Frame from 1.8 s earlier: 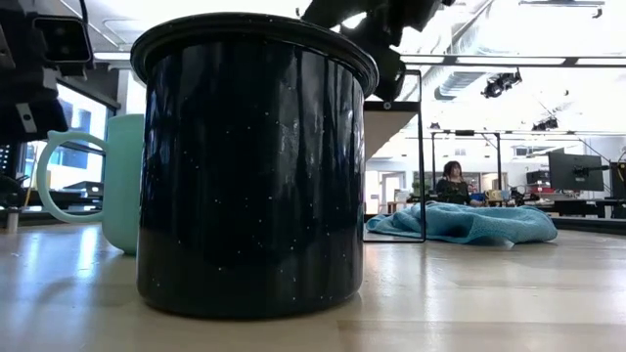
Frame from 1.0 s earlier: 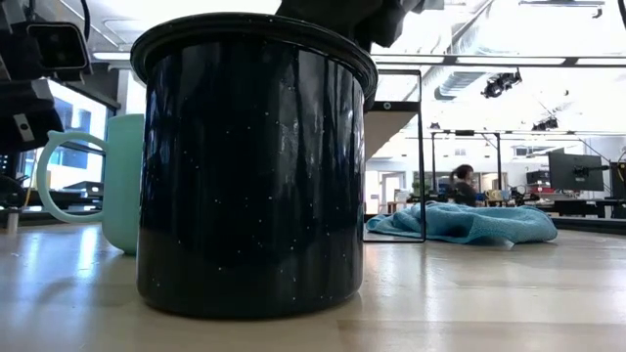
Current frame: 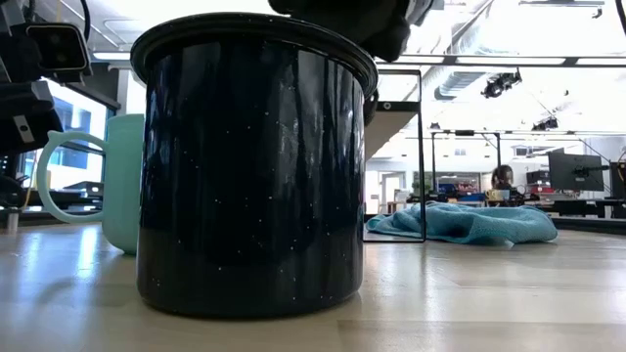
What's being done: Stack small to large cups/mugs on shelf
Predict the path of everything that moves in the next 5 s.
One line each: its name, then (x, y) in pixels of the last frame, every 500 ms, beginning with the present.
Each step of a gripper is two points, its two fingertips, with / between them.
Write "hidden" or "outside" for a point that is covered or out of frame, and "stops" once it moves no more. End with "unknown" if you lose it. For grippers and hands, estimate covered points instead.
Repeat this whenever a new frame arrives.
black speckled enamel mug: (252, 166) (282, 164) (312, 162) (341, 149) (369, 129) (372, 86) (346, 29) (343, 8) (335, 24) (329, 45) (330, 55)
left gripper: (49, 95)/(61, 136) (50, 96)/(61, 137) (51, 96)/(62, 138) (52, 98)/(64, 138) (55, 99)/(65, 139) (55, 99)/(66, 140) (58, 99)/(70, 140) stops
right gripper: (289, 54)/(313, 88) (325, 66)/(348, 94) (362, 78)/(382, 100) (395, 79)/(415, 97) (426, 72)/(446, 88) (430, 44)/(452, 59) outside outside (350, 2)/(359, 10) (346, 19)/(354, 27) (347, 30)/(355, 37)

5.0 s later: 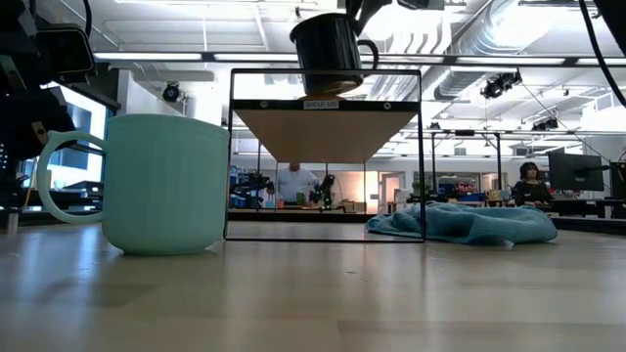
black speckled enamel mug: (330, 55) (334, 63) (322, 74) (323, 67) (325, 53) (339, 19) (356, 0) (413, 0) (414, 13) (380, 35) (348, 59)
left gripper: (61, 98)/(74, 140) (61, 98)/(74, 140) (60, 98)/(73, 140) (60, 98)/(73, 140) (60, 97)/(73, 139) (61, 97)/(75, 139) (63, 98)/(77, 139) (70, 94)/(81, 135) (75, 91)/(83, 134) stops
right gripper: (347, 30)/(355, 37) (350, 40)/(357, 46) (339, 54)/(345, 60) (340, 45)/(347, 51) (343, 29)/(350, 36) outside outside outside outside (394, 26)/(403, 34) (368, 48)/(376, 55)

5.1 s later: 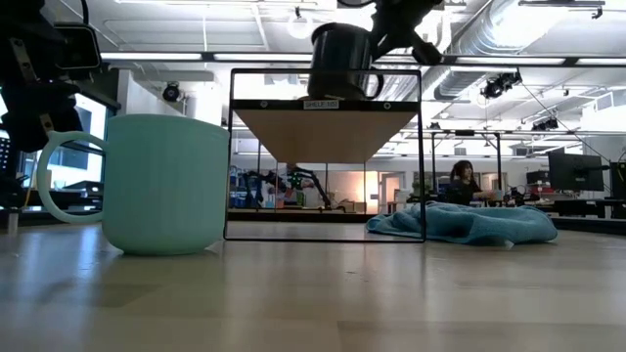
black speckled enamel mug: (342, 64) (337, 74) (329, 82) (325, 87) (322, 92) (320, 94) stops
right gripper: (362, 53)/(370, 61) (356, 64)/(364, 70) (349, 74)/(356, 81) (347, 80)/(354, 86) (345, 85)/(351, 92) stops

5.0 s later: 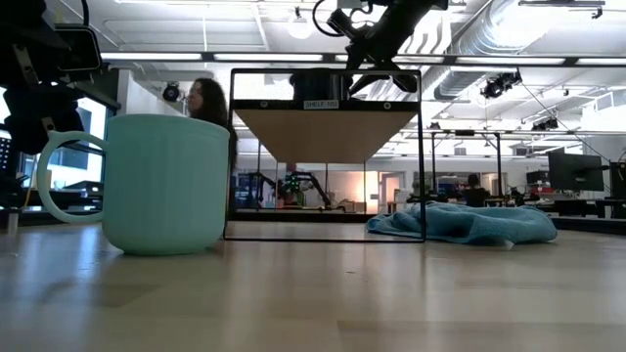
left gripper: (84, 94)/(84, 136) (84, 94)/(84, 136) (84, 94)/(84, 136) (85, 94)/(84, 136) (86, 95)/(85, 136) (86, 95)/(85, 136) (86, 95)/(85, 136) (88, 96)/(85, 136) (88, 96)/(85, 136) (88, 94)/(85, 134) (82, 83)/(86, 123)
right gripper: (342, 87)/(348, 94) (343, 81)/(350, 96) (345, 79)/(352, 97) (348, 80)/(354, 96) (346, 84)/(352, 94) (346, 85)/(351, 93) (345, 85)/(351, 93) (342, 82)/(349, 92) (342, 71)/(353, 87) (350, 48)/(362, 59) outside

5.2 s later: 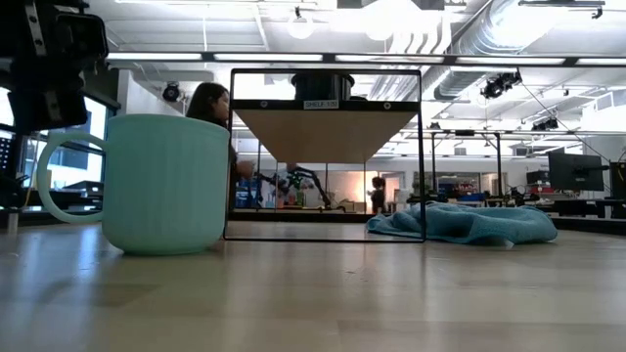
mint green mug: (155, 184) (155, 184) (155, 184) (166, 183) (186, 183) (239, 183) (291, 184) (312, 184) (309, 184) (298, 187) (295, 188)
left gripper: (80, 78)/(86, 119) (76, 113)/(85, 152) (74, 133)/(86, 172) (92, 120)/(105, 162) (110, 109)/(125, 154) (134, 104)/(151, 153) (157, 100)/(177, 151) (150, 104)/(169, 148) (123, 106)/(142, 146) (116, 104)/(136, 145) (112, 106)/(133, 146)
right gripper: outside outside (430, 0)/(436, 11) (414, 0)/(416, 17) (404, 1)/(404, 26) (420, 7)/(428, 43) (436, 12)/(453, 60) (390, 62)/(416, 108) (345, 111)/(377, 145) (361, 154)/(386, 174) (329, 137)/(370, 171)

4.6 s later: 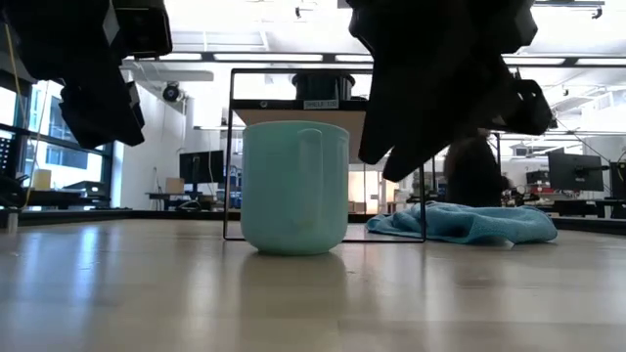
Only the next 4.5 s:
mint green mug: (295, 188) (295, 188) (294, 188) (292, 188) (305, 184) (328, 178) (377, 61) (405, 23) (421, 2) (401, 8)
left gripper: (115, 104)/(136, 145) (112, 106)/(132, 147) (105, 109)/(126, 150) (100, 111)/(121, 154) (104, 114)/(124, 157) (106, 114)/(126, 157) (113, 108)/(134, 153) (137, 86)/(149, 132) (159, 64)/(165, 114) (167, 64)/(173, 110)
right gripper: (367, 162)/(390, 180) (320, 131)/(365, 168) (284, 115)/(341, 162) (278, 137)/(333, 178) (301, 161)/(339, 171) (353, 161)/(387, 168) (433, 22)/(445, 43) outside outside (435, 0)/(442, 3)

